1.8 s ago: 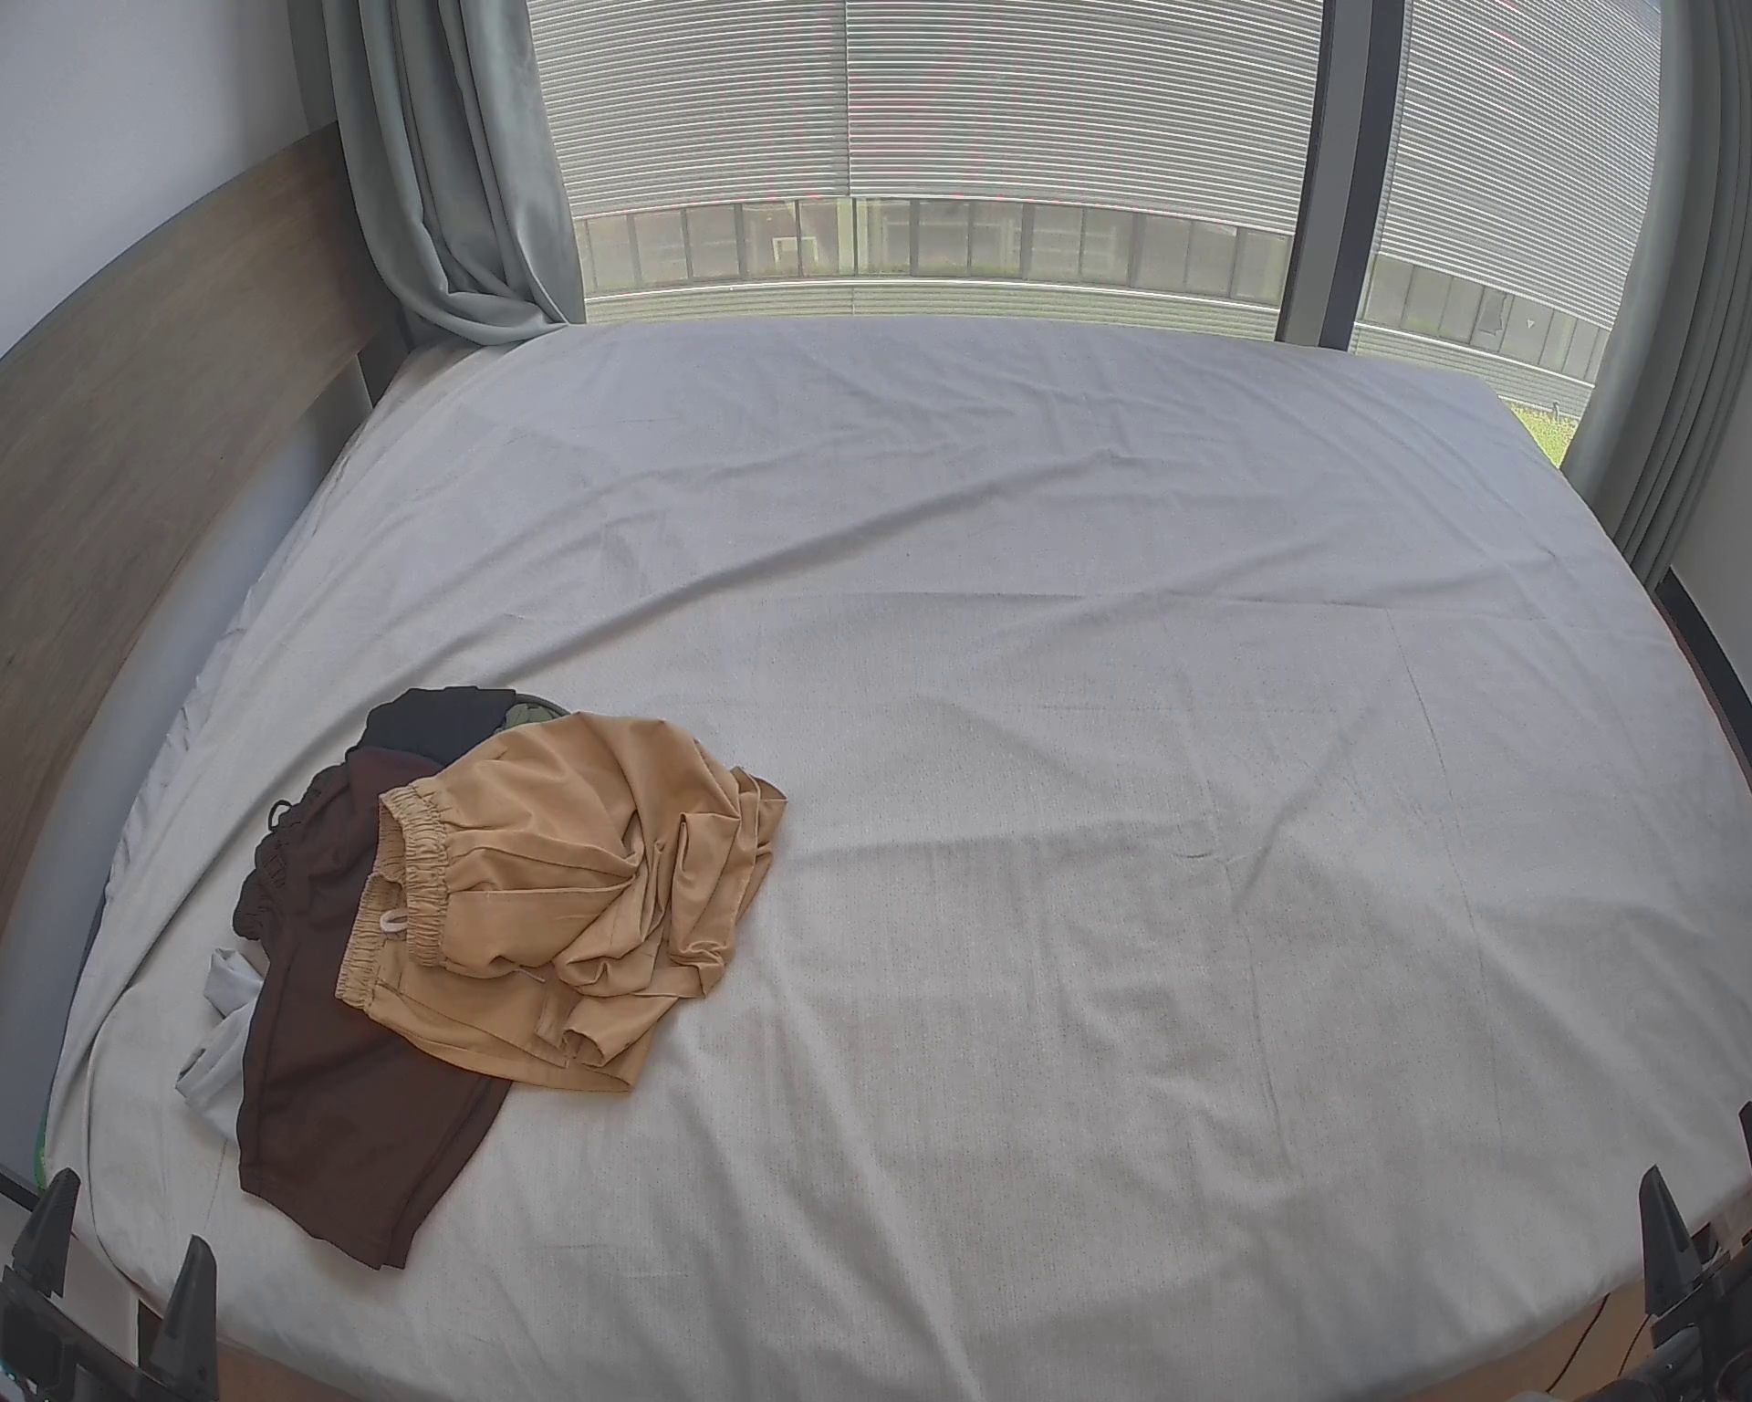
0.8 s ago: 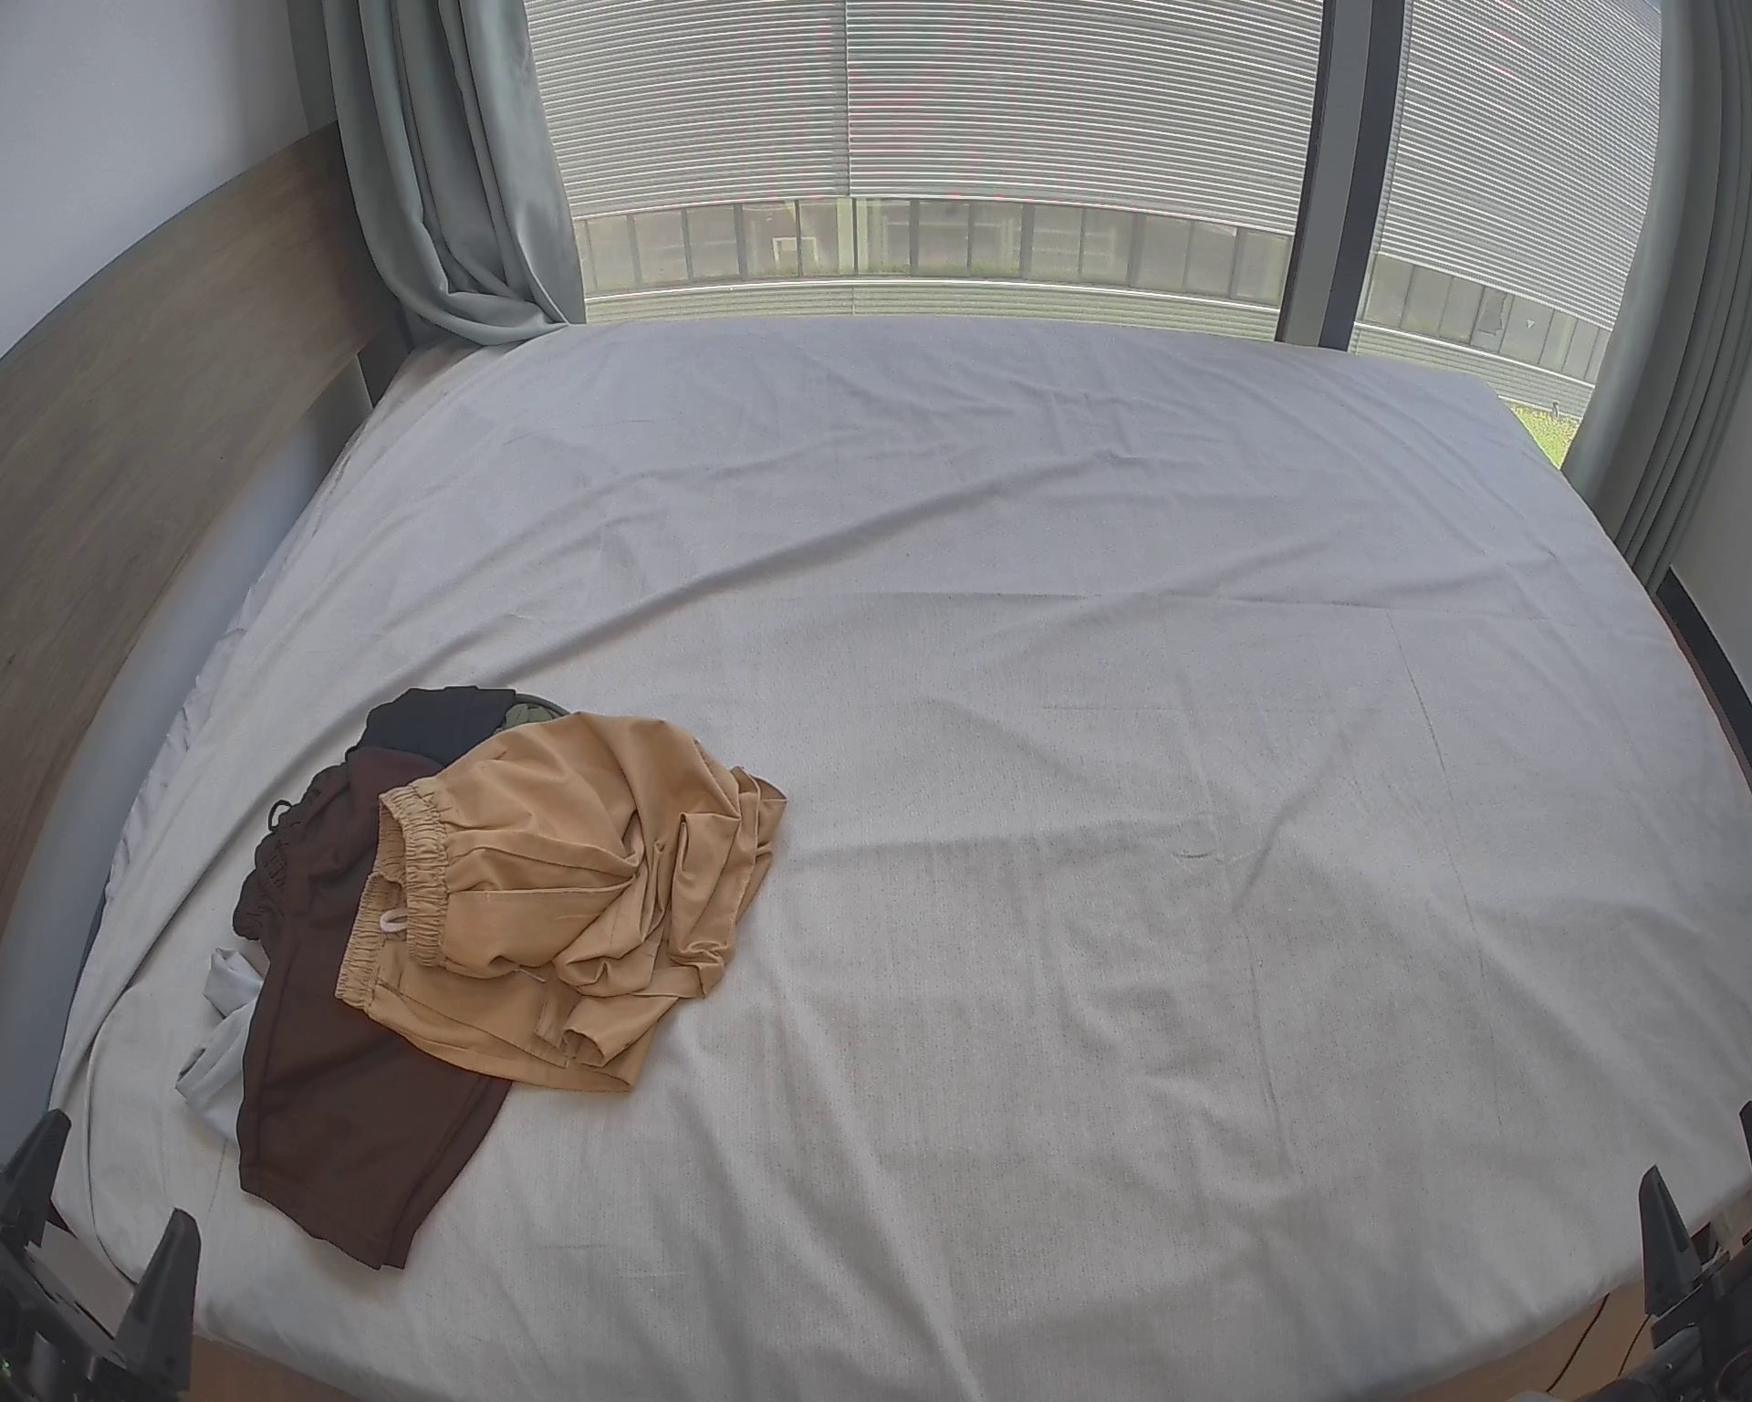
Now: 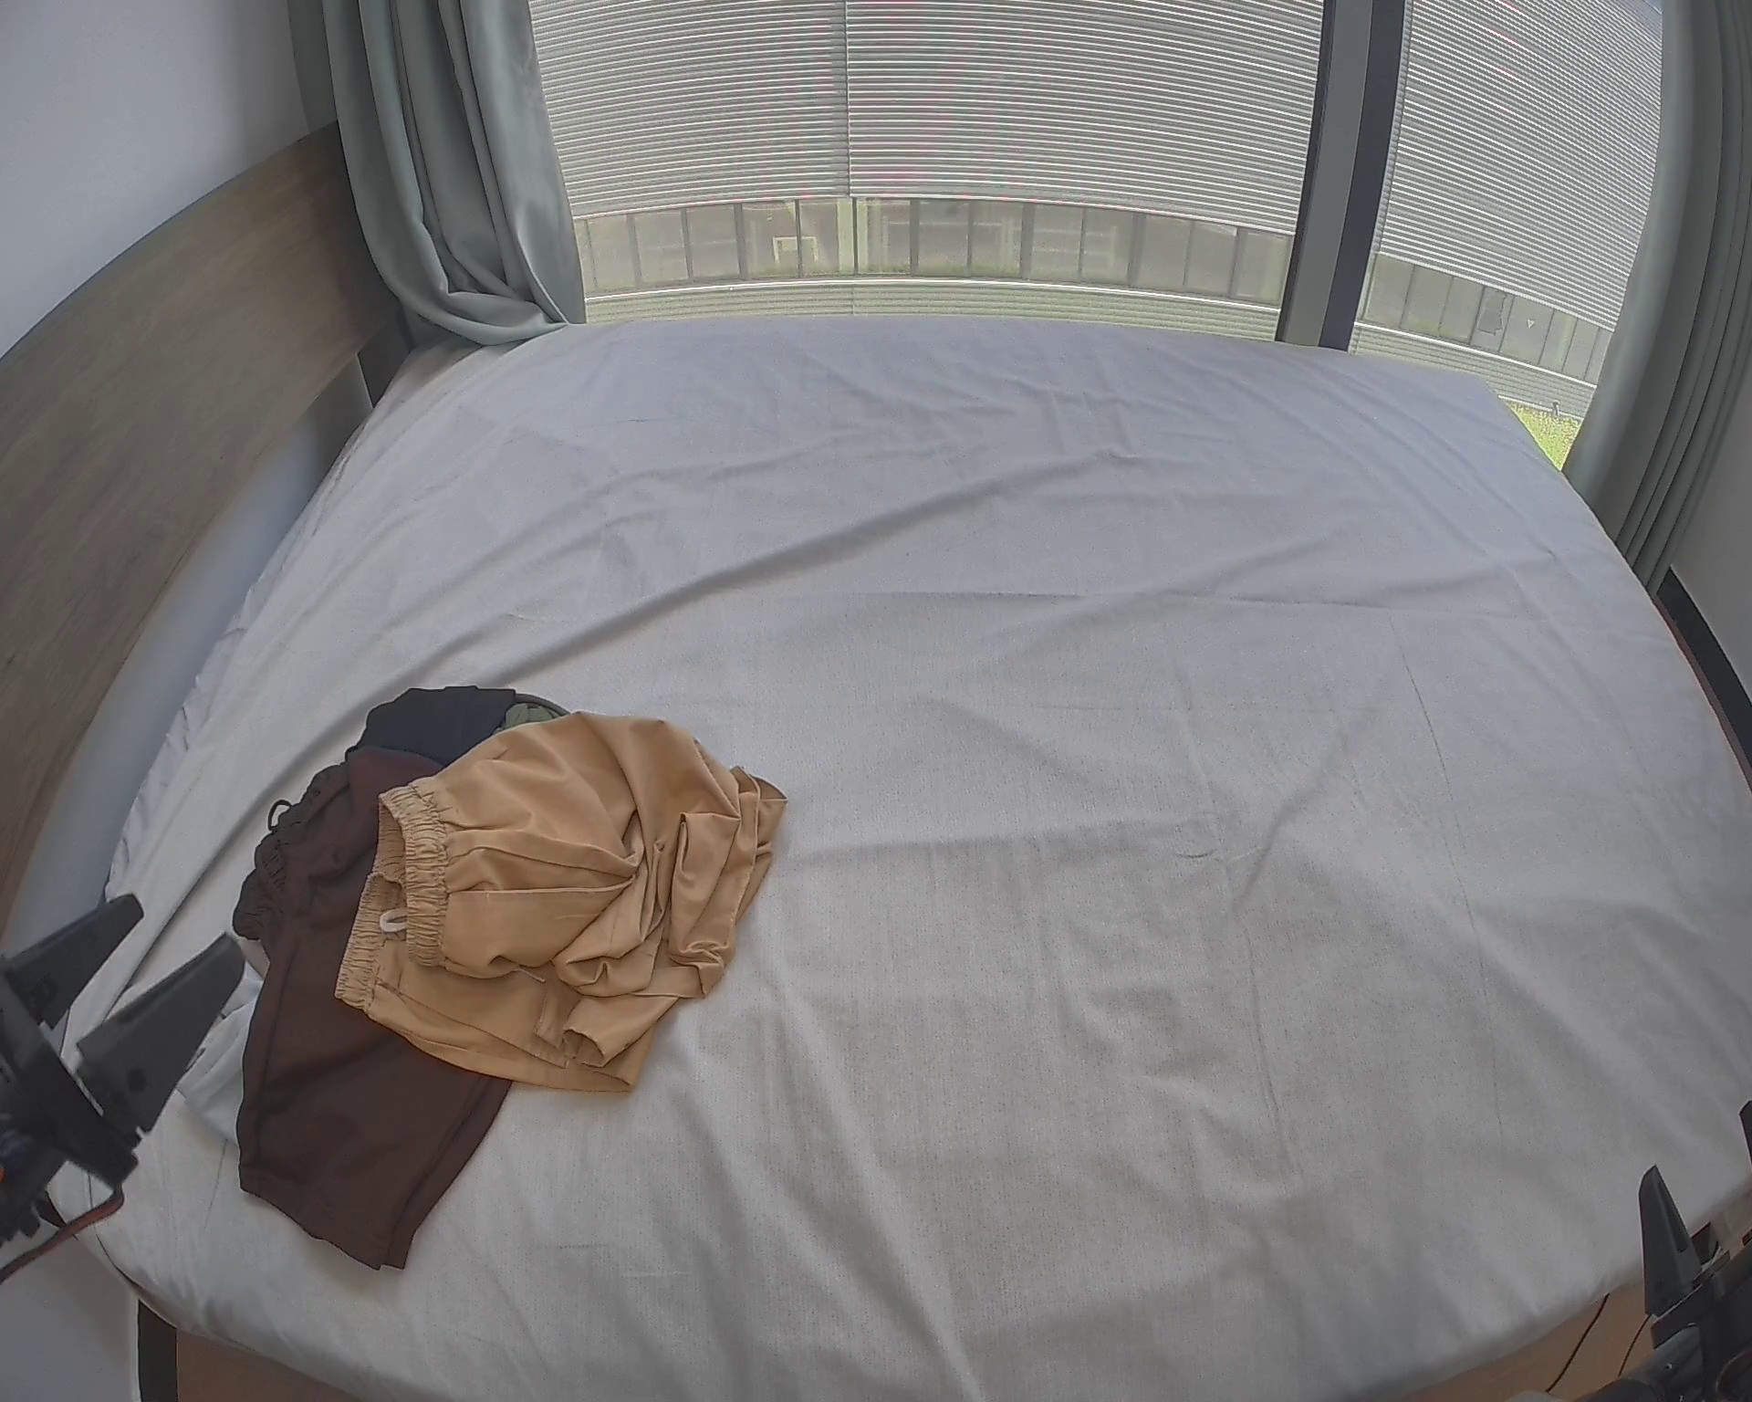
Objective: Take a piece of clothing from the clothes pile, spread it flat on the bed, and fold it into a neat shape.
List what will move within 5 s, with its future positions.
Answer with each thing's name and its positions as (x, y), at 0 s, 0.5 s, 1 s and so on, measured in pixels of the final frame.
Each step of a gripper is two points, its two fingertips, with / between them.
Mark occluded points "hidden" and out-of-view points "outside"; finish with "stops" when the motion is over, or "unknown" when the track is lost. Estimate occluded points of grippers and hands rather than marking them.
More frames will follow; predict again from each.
robot's left gripper: (141, 886)/(235, 928) (266, 782)/(374, 788) (319, 742)/(421, 736) (346, 794)/(427, 786) (351, 824)/(418, 812) (362, 854)/(427, 842) (389, 865)/(446, 845) (443, 882)/(502, 871) (473, 878)/(477, 877) (484, 825)/(487, 823) (504, 734)/(505, 730)

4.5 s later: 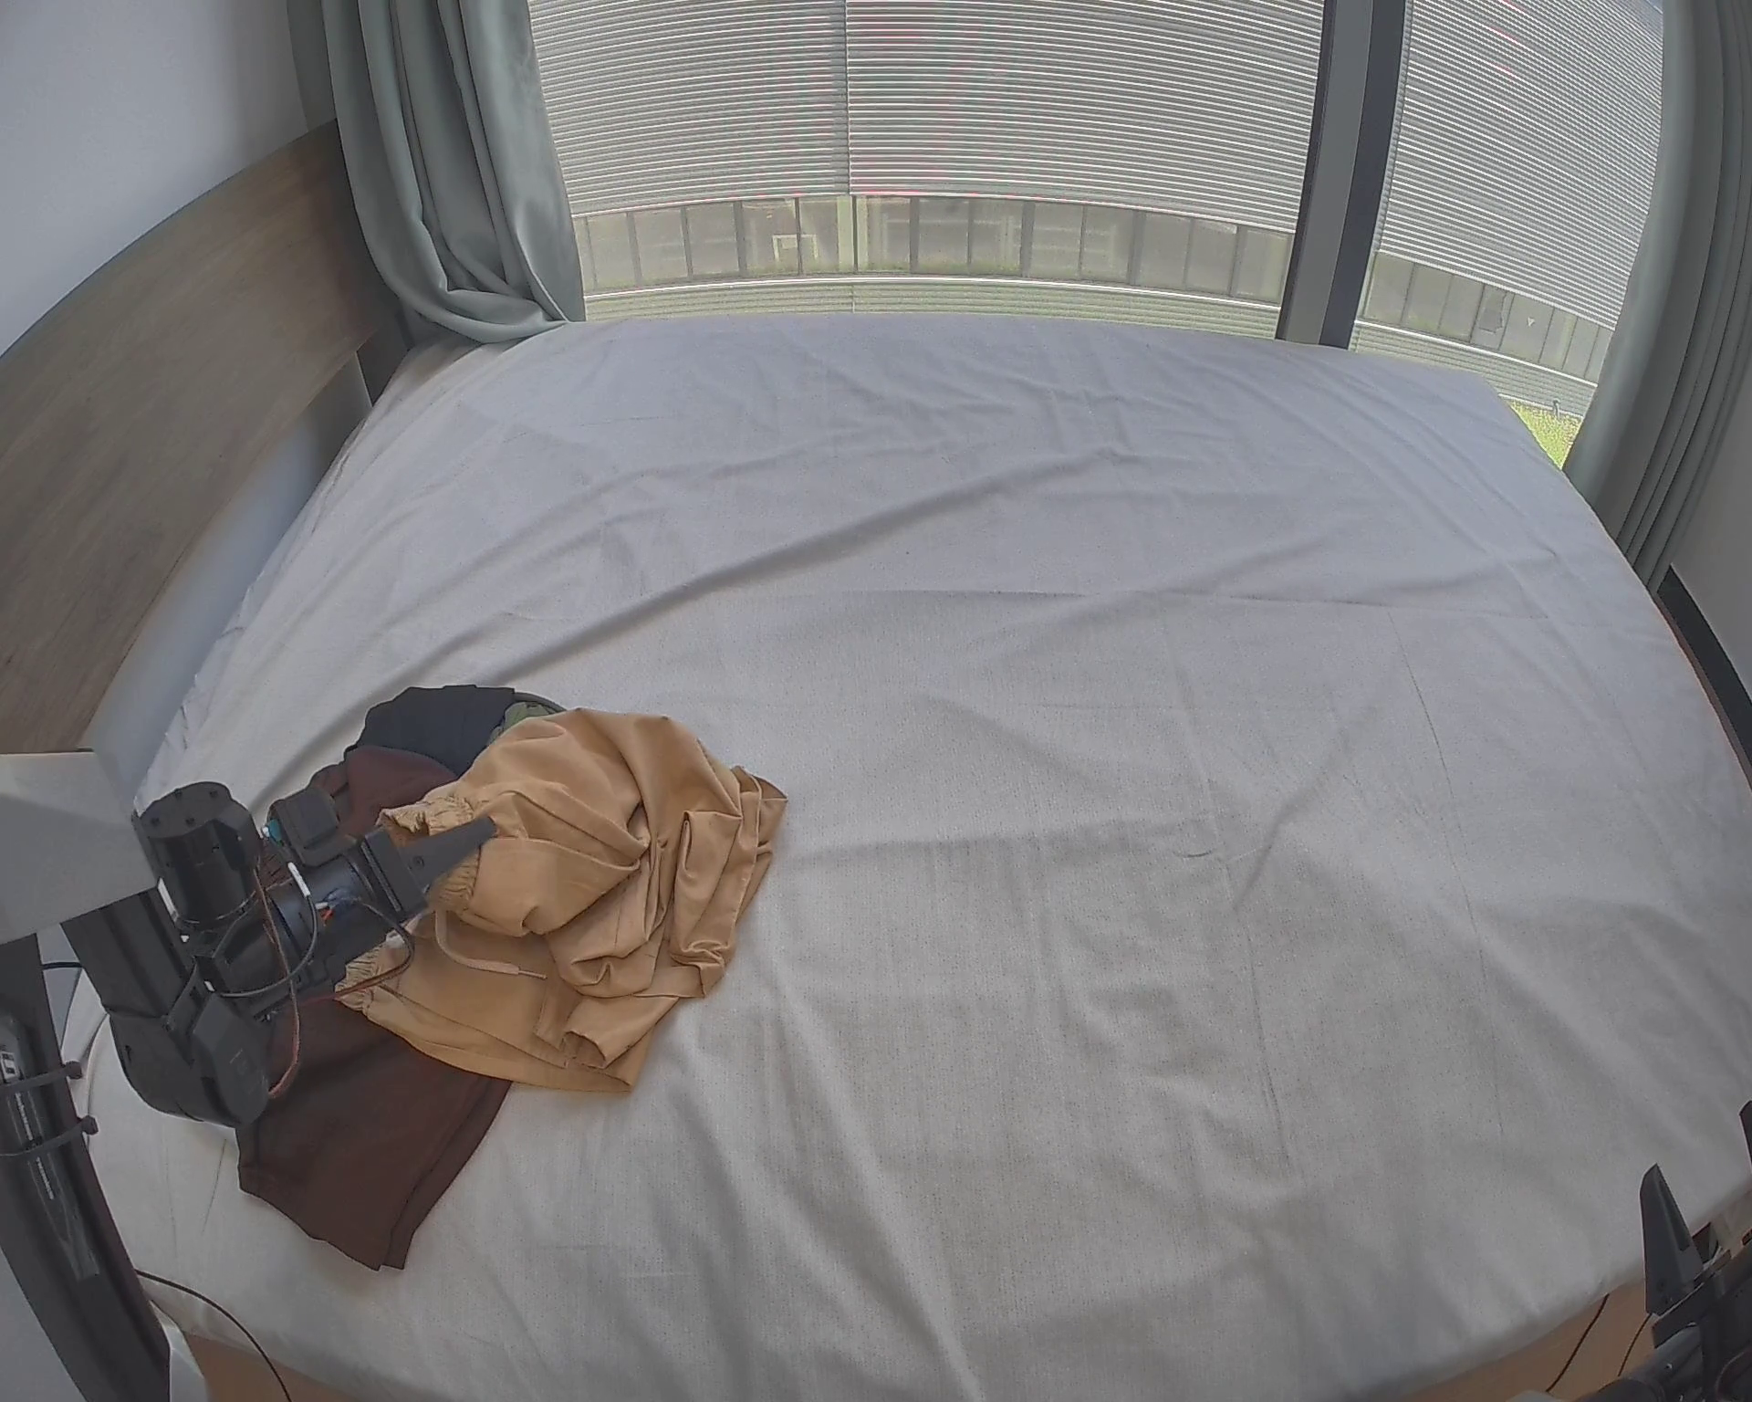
tan drawstring shorts: (564, 895) (567, 887) (573, 881) (587, 871) (673, 853) (780, 841) (942, 875) (1077, 915) (1116, 893) (1011, 899) (910, 945)
robot's left gripper: (484, 814)/(487, 812) (506, 732)/(507, 728) (524, 701)/(526, 697) (567, 629)/(566, 622) (634, 583)/(634, 575) (759, 514)/(757, 503) (976, 473)/(975, 461) (1236, 492)/(1236, 478) (1224, 382)/(1220, 366) (909, 547)/(907, 535) (703, 675)/(703, 667)

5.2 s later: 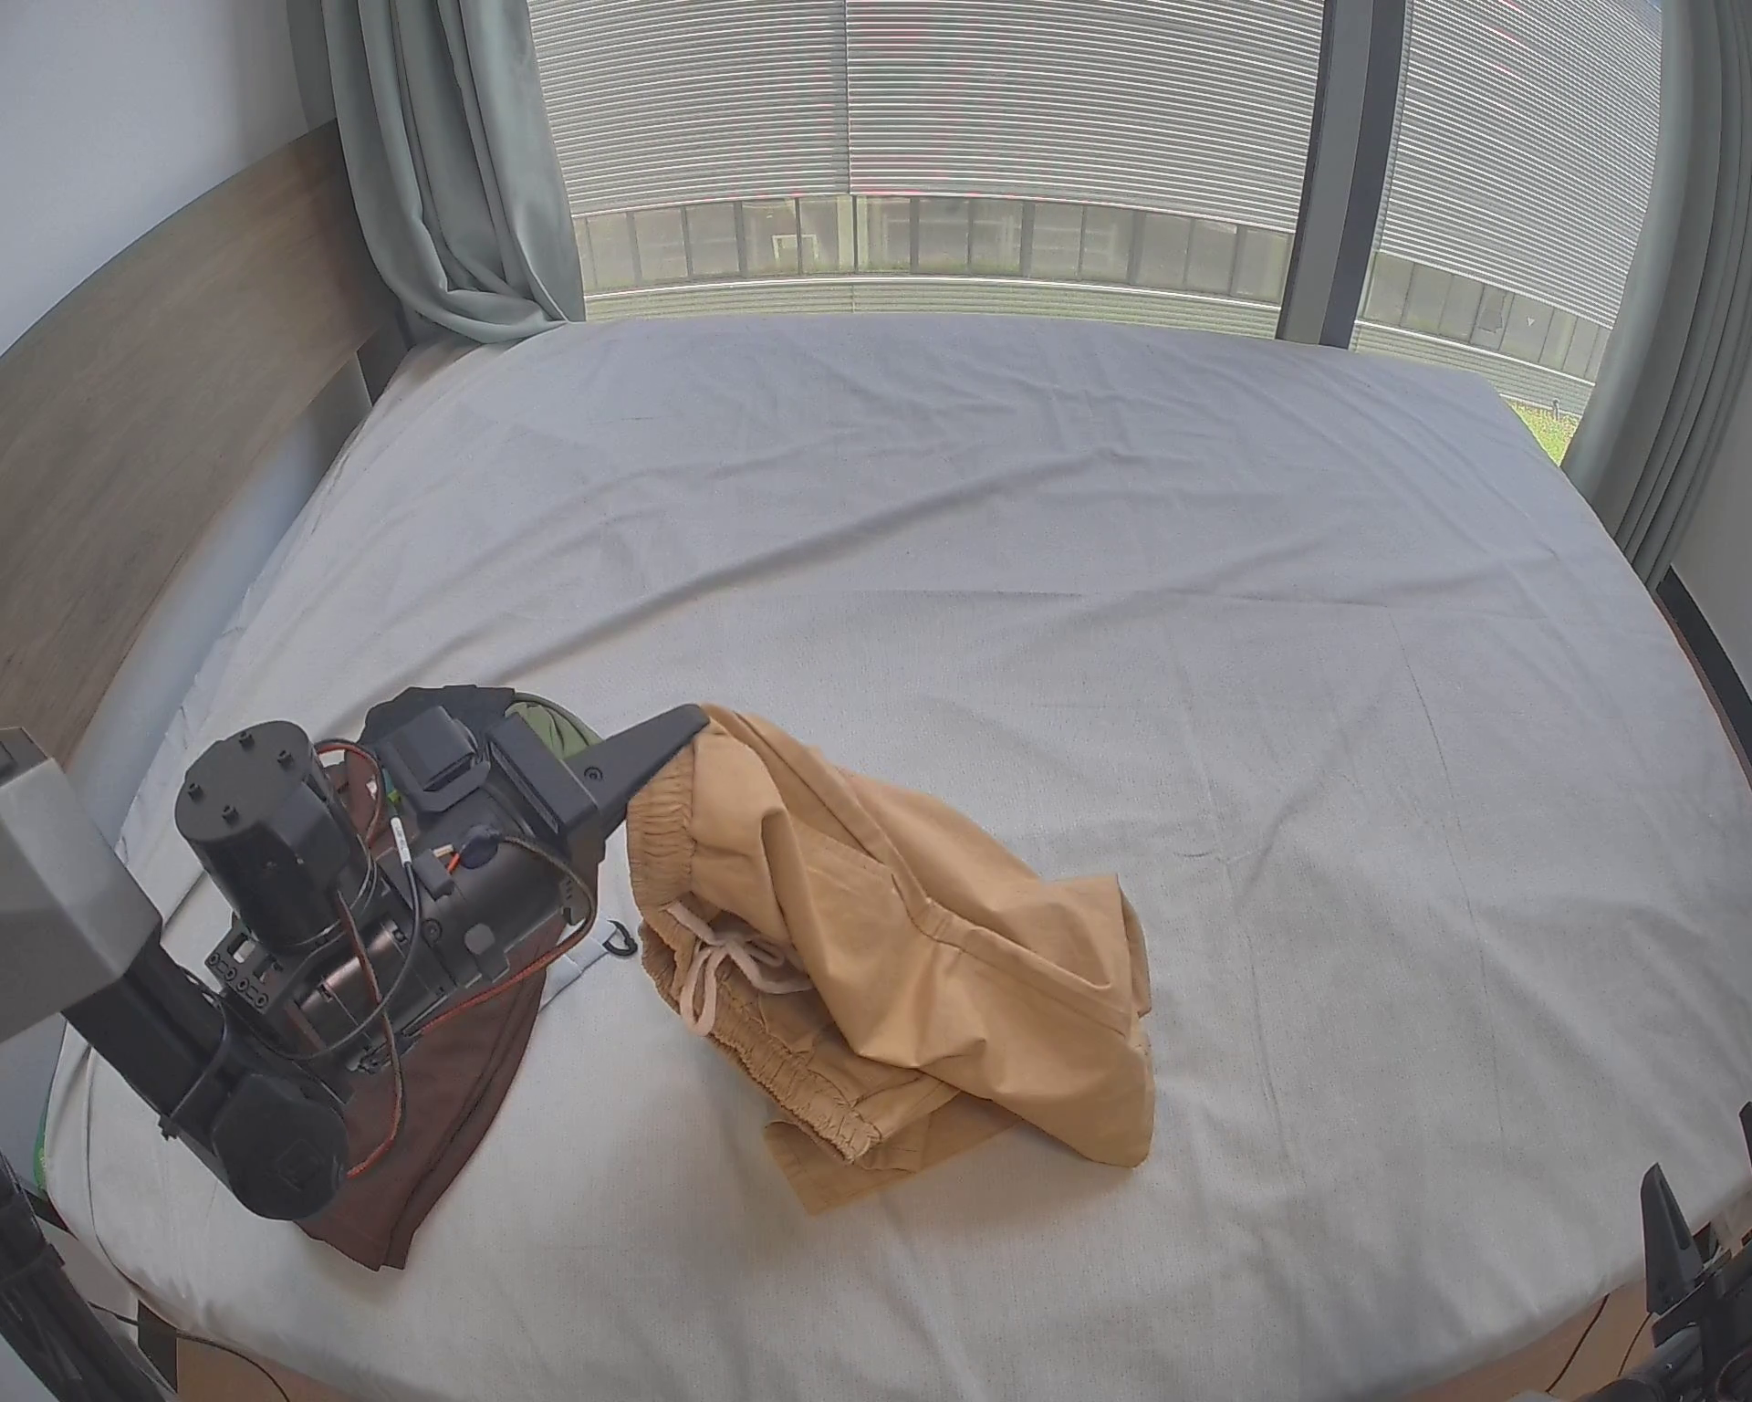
tan drawstring shorts: (887, 964) (873, 985) stops
robot's left gripper: (689, 733)/(691, 727) (641, 839)/(644, 835) (625, 868)/(629, 865) (624, 869)/(628, 865) (628, 868)/(631, 864) (619, 859)/(623, 855) stops
robot's right gripper: (1660, 1161)/(1749, 1103) (1660, 1161)/(1749, 1103) (1660, 1160)/(1749, 1103) (1711, 1113)/outside outside (1596, 771)/(1612, 731) (1351, 881)/(1412, 864) (1244, 926)/(1320, 914) (1165, 954)/(1242, 963) (1108, 1006)/(1182, 1025) (1078, 1038)/(1147, 1059)

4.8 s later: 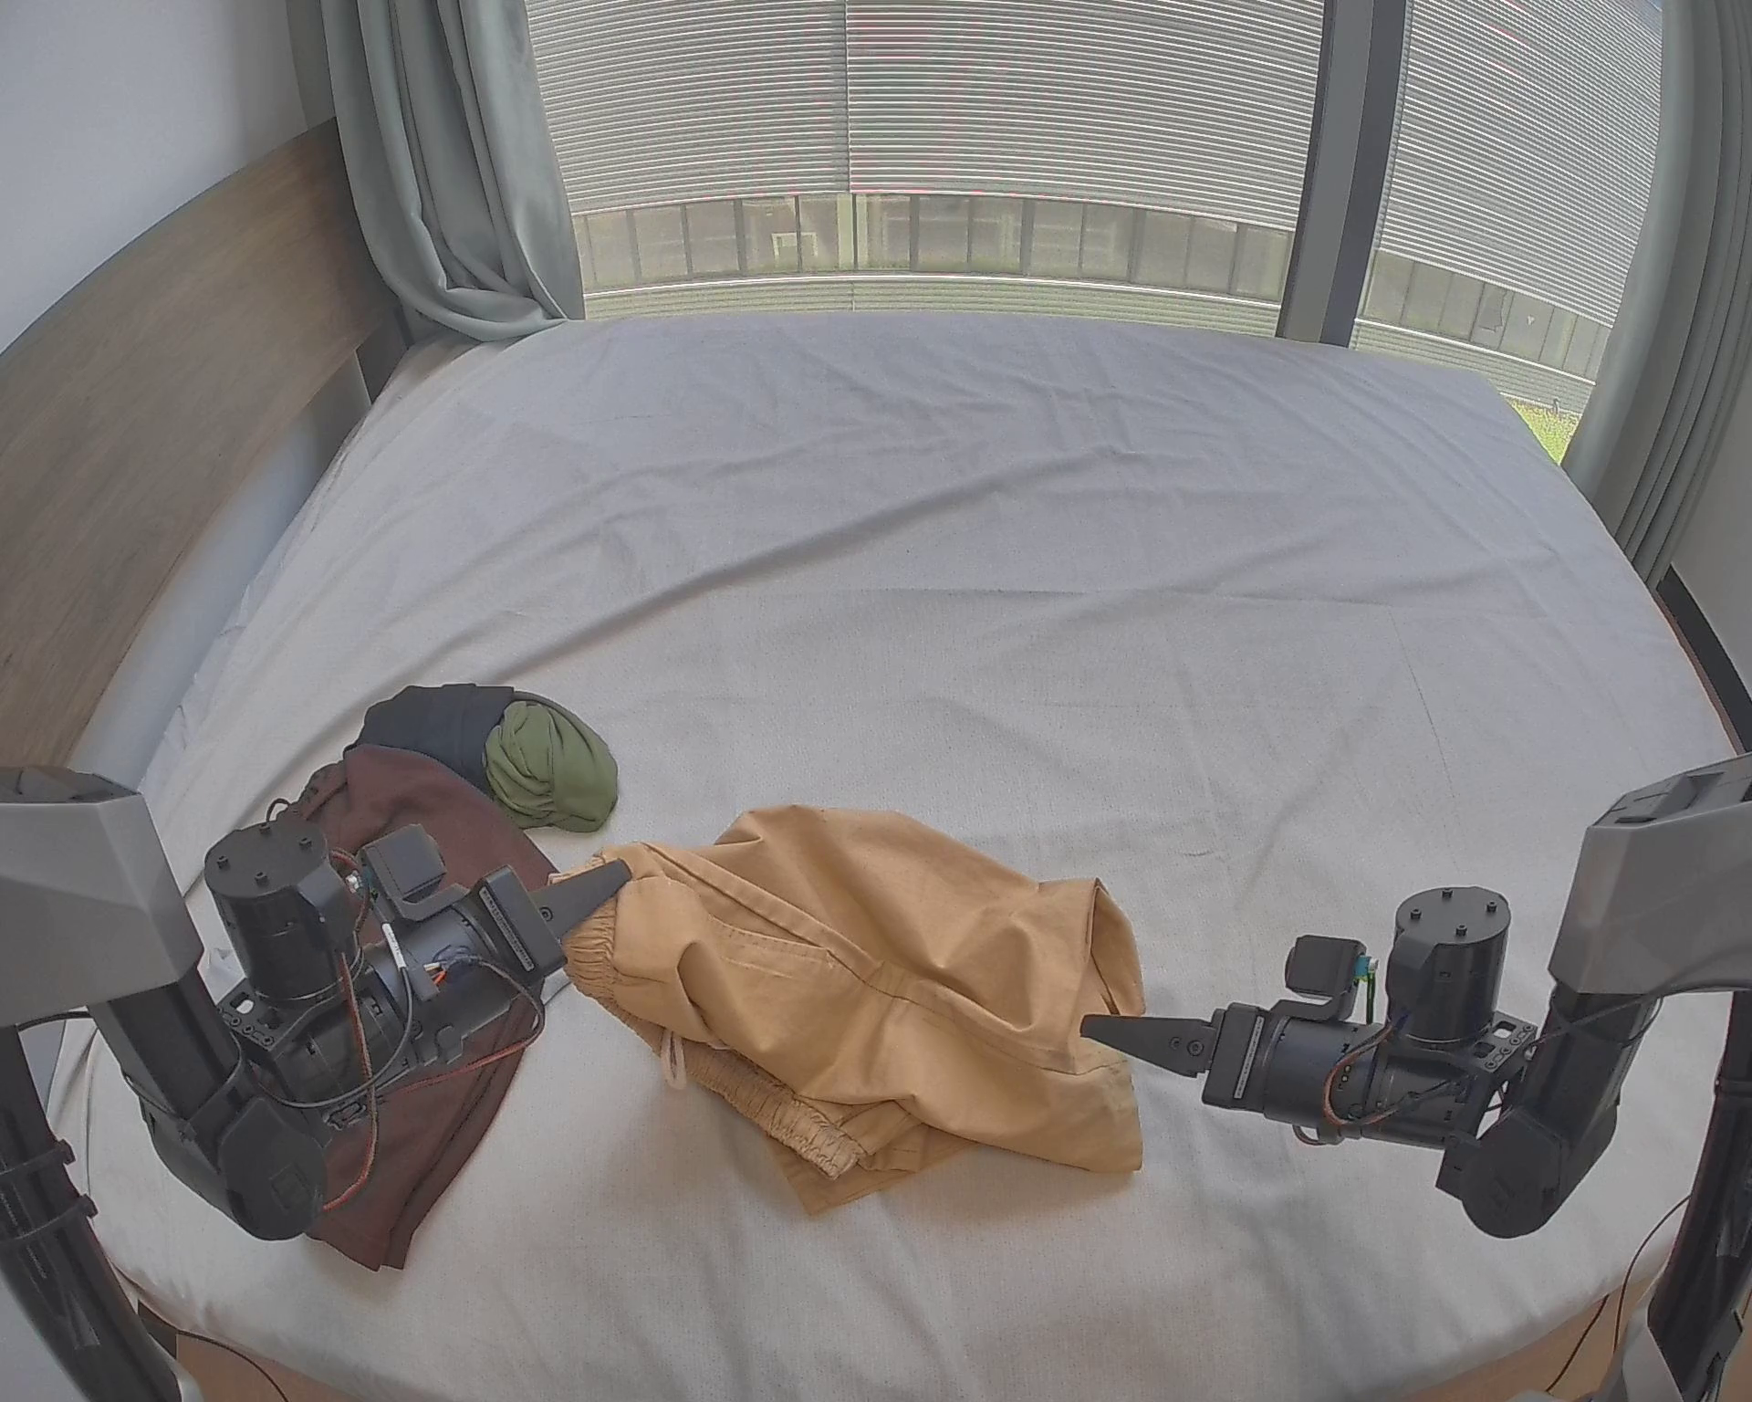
robot's right gripper: (1087, 1018)/(1158, 1035) (1072, 1051)/(1141, 1074) (1056, 1053)/(1123, 1083) (1055, 1047)/(1118, 1074) (1059, 1041)/(1118, 1068) (1045, 1041)/(1105, 1068) (1083, 1053)/(1086, 1055) (1122, 1102)/(1124, 1103) (1123, 1095)/(1129, 1096) (1072, 1086)/(1119, 1084) (1036, 1105)/(1085, 1096)

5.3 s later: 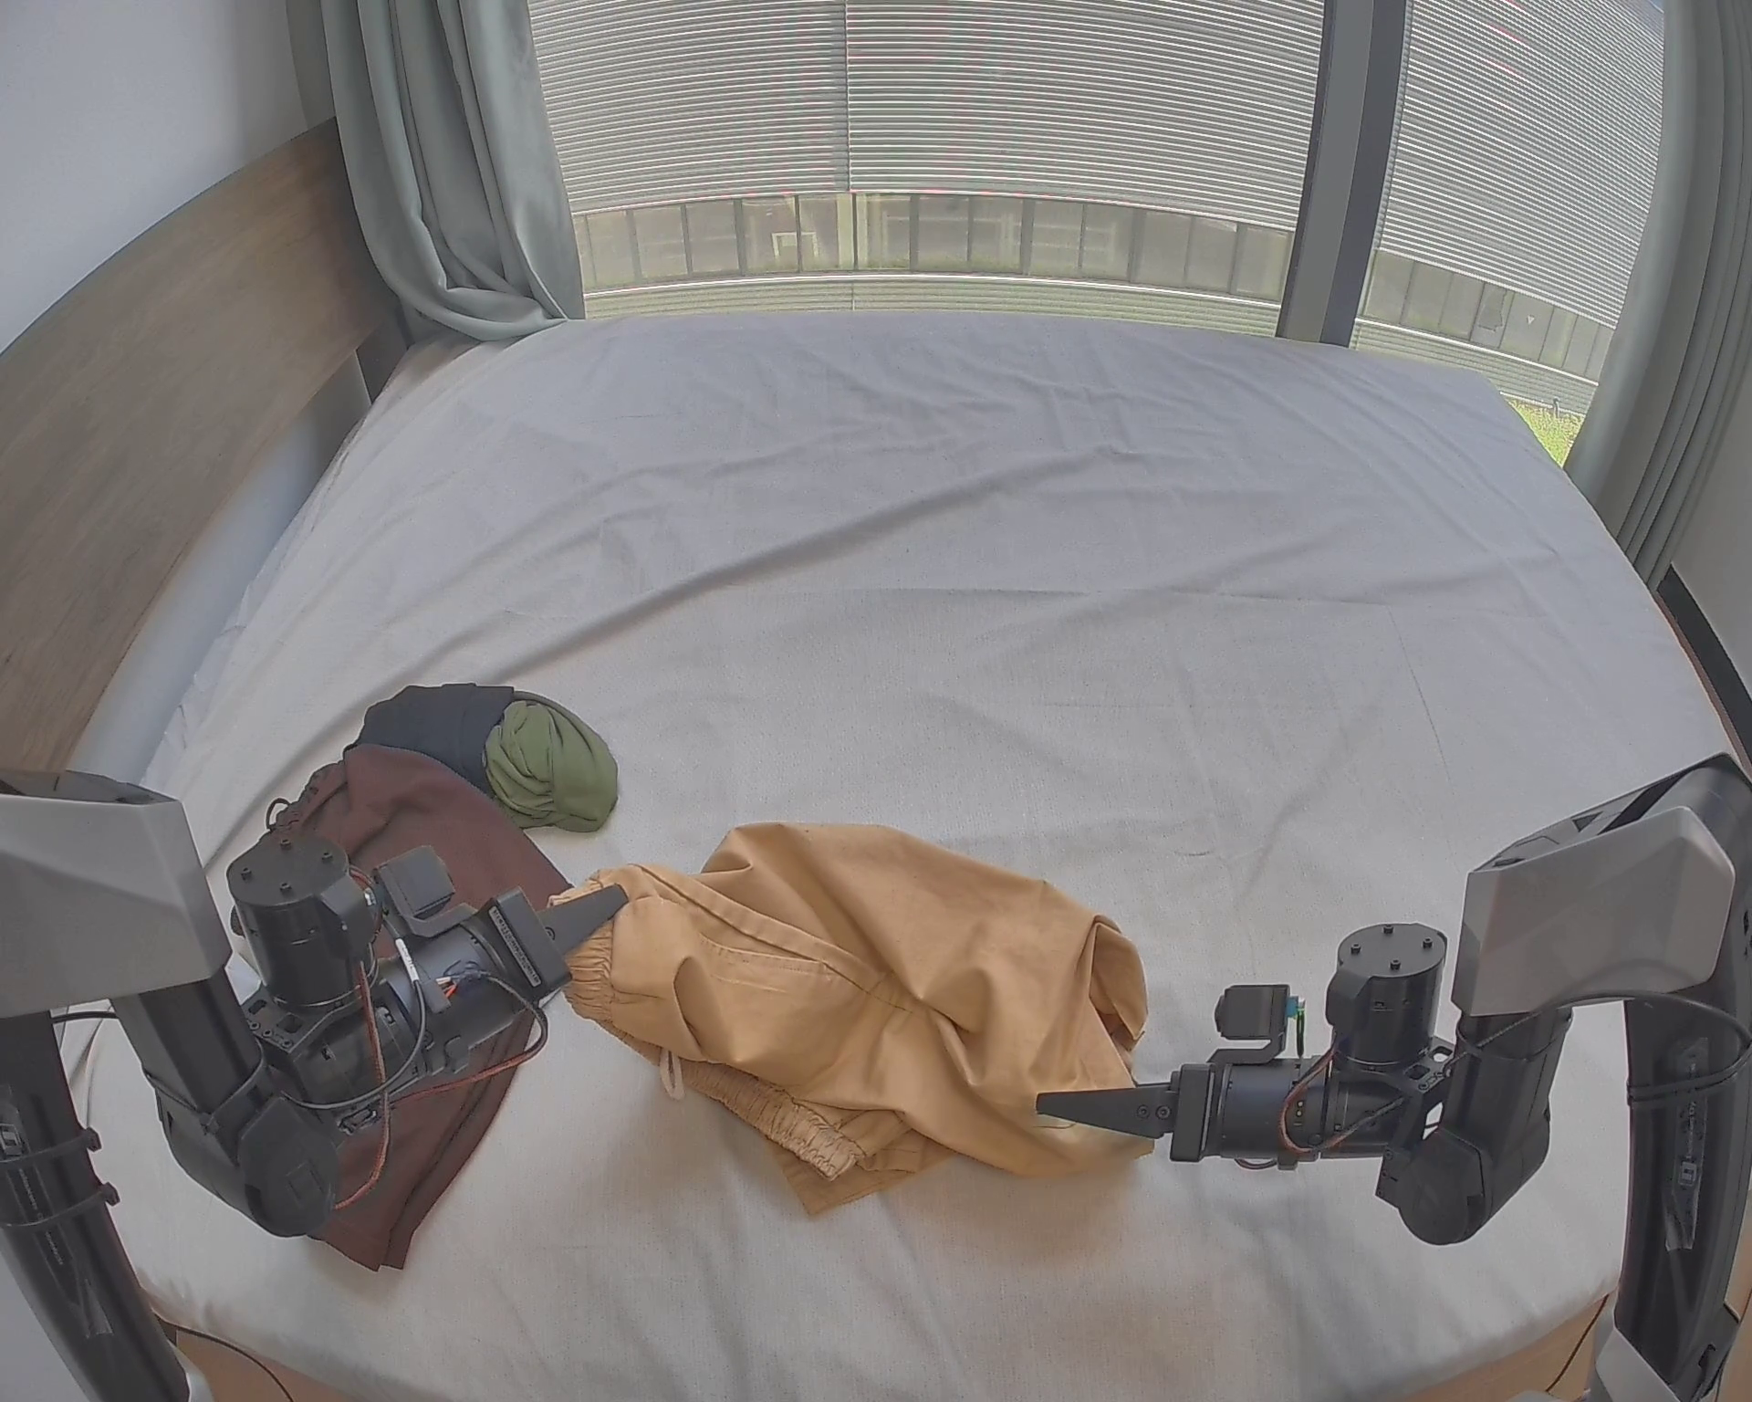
tan drawstring shorts: (871, 1002) (873, 997) (876, 993) (877, 997) (879, 1002) (877, 993) (872, 971) (873, 954) (873, 945) (871, 934) (861, 920)
robot's left gripper: (615, 895)/(619, 892) (611, 892)/(616, 889) (610, 893)/(615, 890) (610, 893)/(615, 890) (611, 893)/(615, 890) (611, 891)/(616, 888) (595, 829)/(599, 826) (573, 787)/(577, 784) (543, 757)/(547, 755) (512, 747)/(516, 745) (489, 724)/(493, 722)
robot's right gripper: (1047, 1093)/(1075, 1089) (1109, 1023)/(1111, 1023) (1152, 967)/(1154, 968) (1084, 1058)/(1132, 1040) (1080, 1093)/(1113, 1079) (1102, 1081)/(1105, 1079) (1157, 932)/(1159, 931) (1197, 860)/(1198, 860) (1221, 824)/(1222, 824) (1251, 793)/(1252, 793) (1275, 768)/(1276, 769)

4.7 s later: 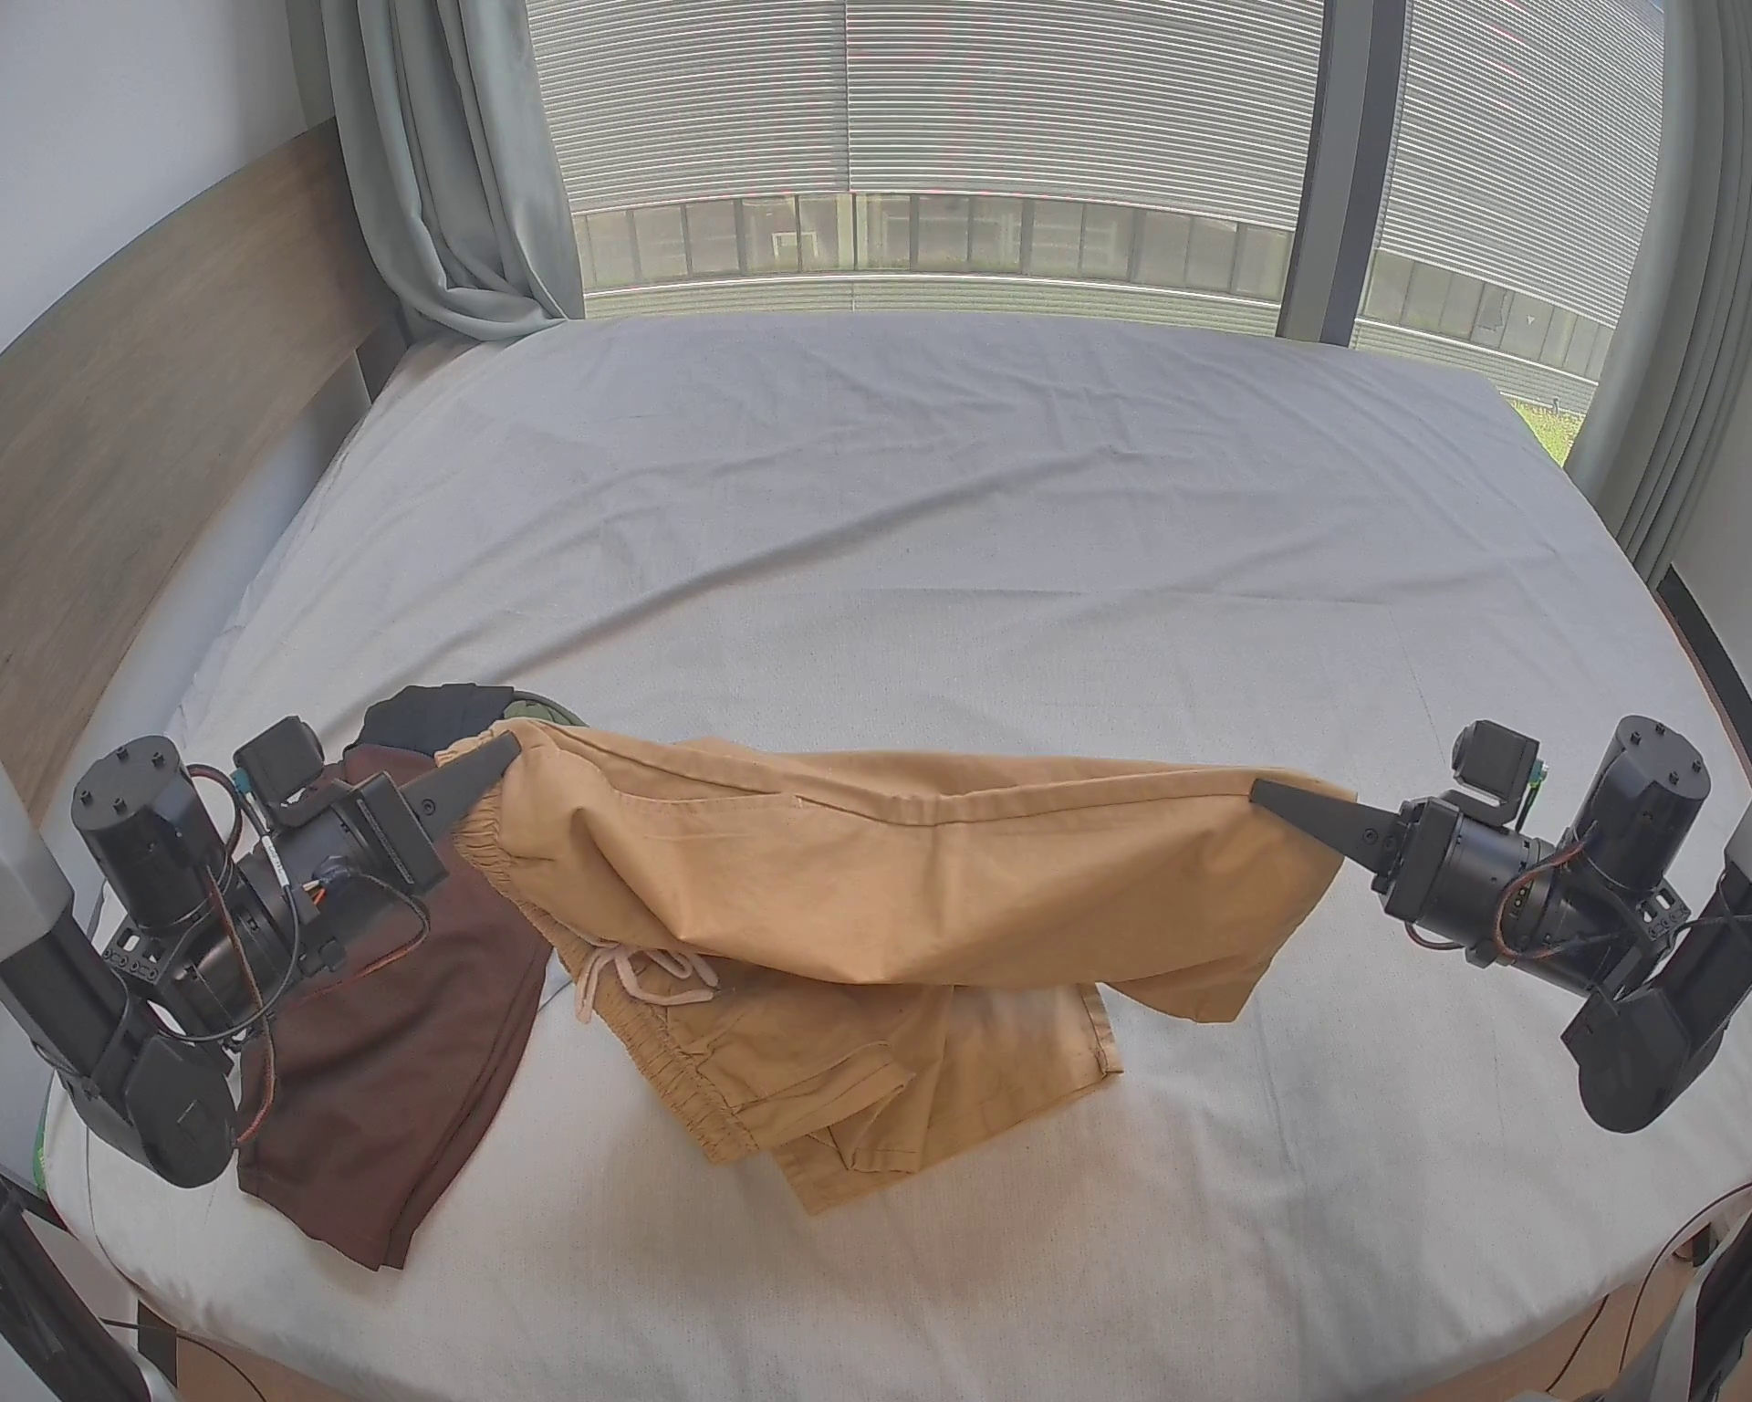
tan drawstring shorts: (868, 928) (857, 915) (855, 913) (855, 910) (857, 906) (861, 884) (860, 870) (859, 869) (858, 870) (857, 871) (838, 895)
robot's left gripper: (501, 740)/(505, 739) (483, 713)/(487, 711) (476, 709)/(480, 708) (480, 718)/(484, 716) (484, 719)/(488, 718) (498, 675)/(503, 674) (509, 636)/(514, 634) (529, 616)/(533, 614) (543, 618)/(547, 615) (545, 617)/(550, 613) (522, 629)/(574, 579)
robot's right gripper: (1264, 779)/(1265, 779) (1277, 766)/(1278, 766) (1289, 752)/(1290, 752) (1287, 749)/(1289, 749) (1288, 728)/(1289, 728) (1257, 663)/(1258, 664) (1234, 634)/(1235, 636) (1217, 625)/(1218, 627) (1204, 638)/(1206, 639) (1193, 632)/(1194, 634) (1171, 613)/(1207, 648)

